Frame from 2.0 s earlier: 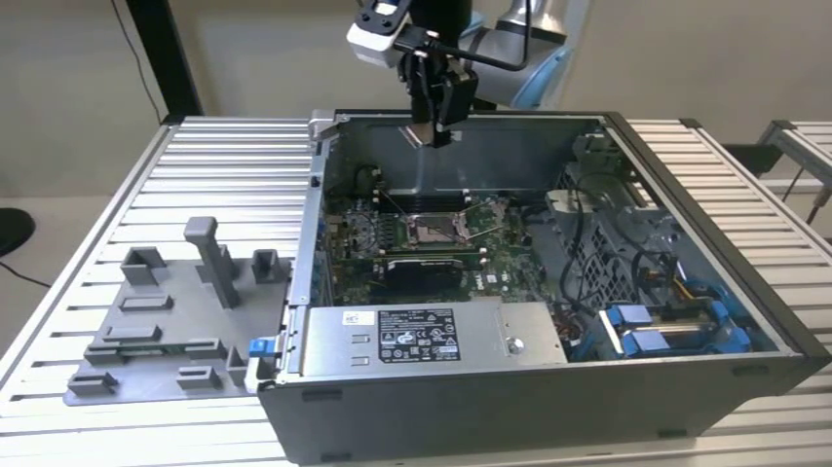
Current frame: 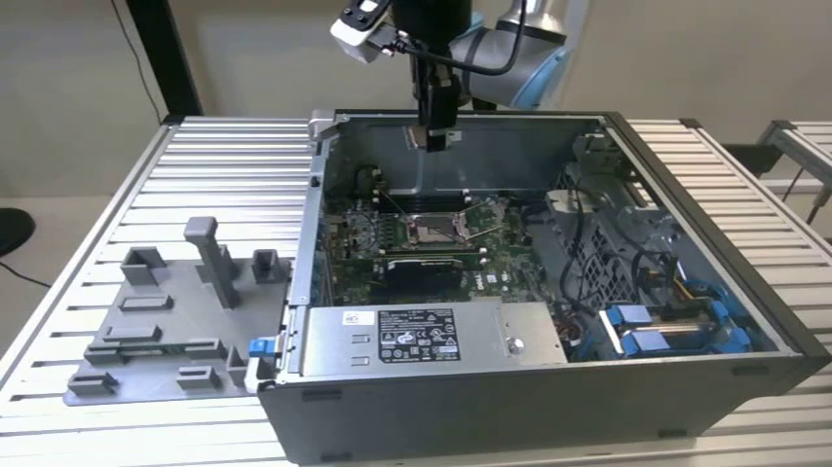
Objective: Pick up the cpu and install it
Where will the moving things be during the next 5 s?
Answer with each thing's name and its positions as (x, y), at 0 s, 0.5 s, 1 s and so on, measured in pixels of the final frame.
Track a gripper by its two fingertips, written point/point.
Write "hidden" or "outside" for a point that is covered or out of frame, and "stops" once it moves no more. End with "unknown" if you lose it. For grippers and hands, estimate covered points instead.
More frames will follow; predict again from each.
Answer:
square CPU chip: (429, 136) (429, 137) (429, 138) (429, 139) (429, 142) (430, 144) (430, 146) (430, 148) (431, 151) stops

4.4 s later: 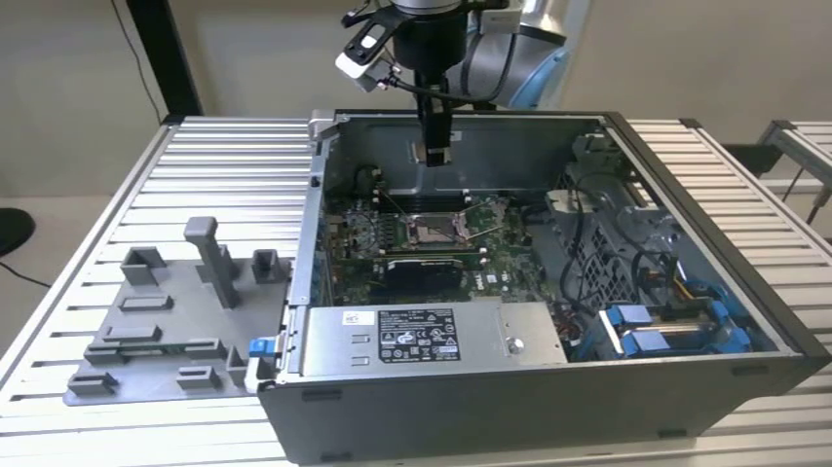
square CPU chip: (432, 153) (434, 155) (436, 157) (437, 160) (438, 164) (439, 167) (439, 172) (439, 177) (438, 182) (437, 186) (436, 190)
gripper: (432, 154)/(432, 154) (435, 155)/(435, 155) (436, 157)/(436, 157) (438, 161)/(438, 161) (438, 165)/(438, 165) (439, 168)/(439, 168) (438, 173)/(438, 173) (438, 178)/(438, 178) (437, 182)/(437, 182) (436, 187)/(436, 187) (436, 190)/(436, 190)

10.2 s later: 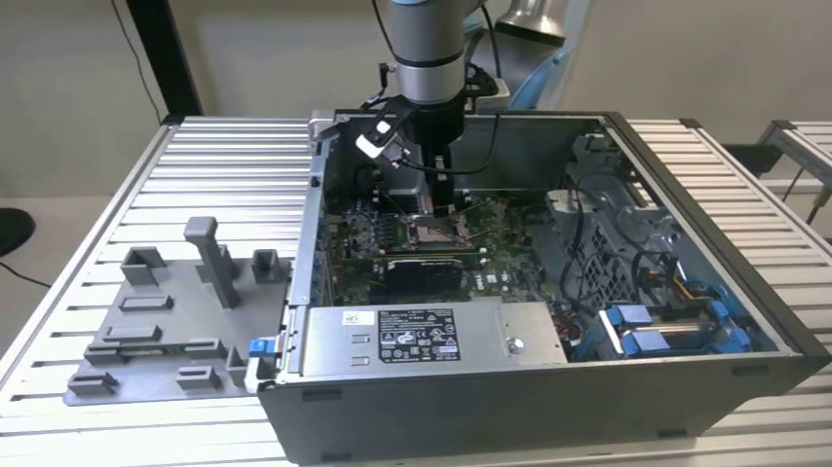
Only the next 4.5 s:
square CPU chip: (437, 204) (437, 206) (437, 207) (437, 209) (437, 213) (437, 215) stops
gripper: (437, 206)/(437, 206) (437, 208)/(437, 208) (437, 208)/(437, 208) (436, 213)/(436, 213) (436, 216)/(436, 216) (435, 218)/(435, 218) stops

